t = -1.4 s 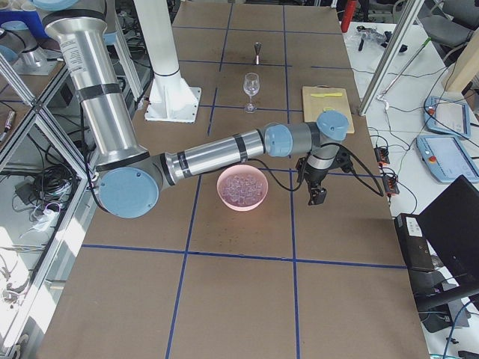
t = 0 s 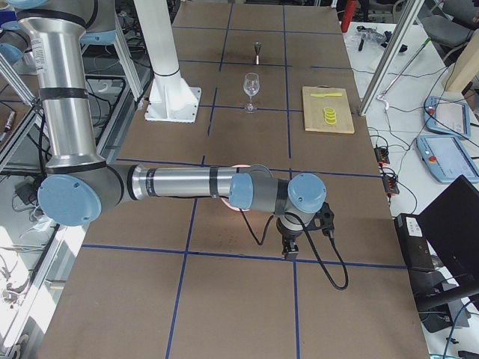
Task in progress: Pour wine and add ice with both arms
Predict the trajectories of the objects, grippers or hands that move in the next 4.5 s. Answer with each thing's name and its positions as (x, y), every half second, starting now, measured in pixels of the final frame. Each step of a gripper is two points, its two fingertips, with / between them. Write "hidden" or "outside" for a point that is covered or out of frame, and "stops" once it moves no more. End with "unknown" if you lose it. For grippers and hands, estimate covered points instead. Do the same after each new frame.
robot's right gripper: (281, 225)/(285, 253) (281, 227)/(283, 255) (278, 230)/(280, 259) (274, 235)/(277, 263) (271, 238)/(273, 267) stops

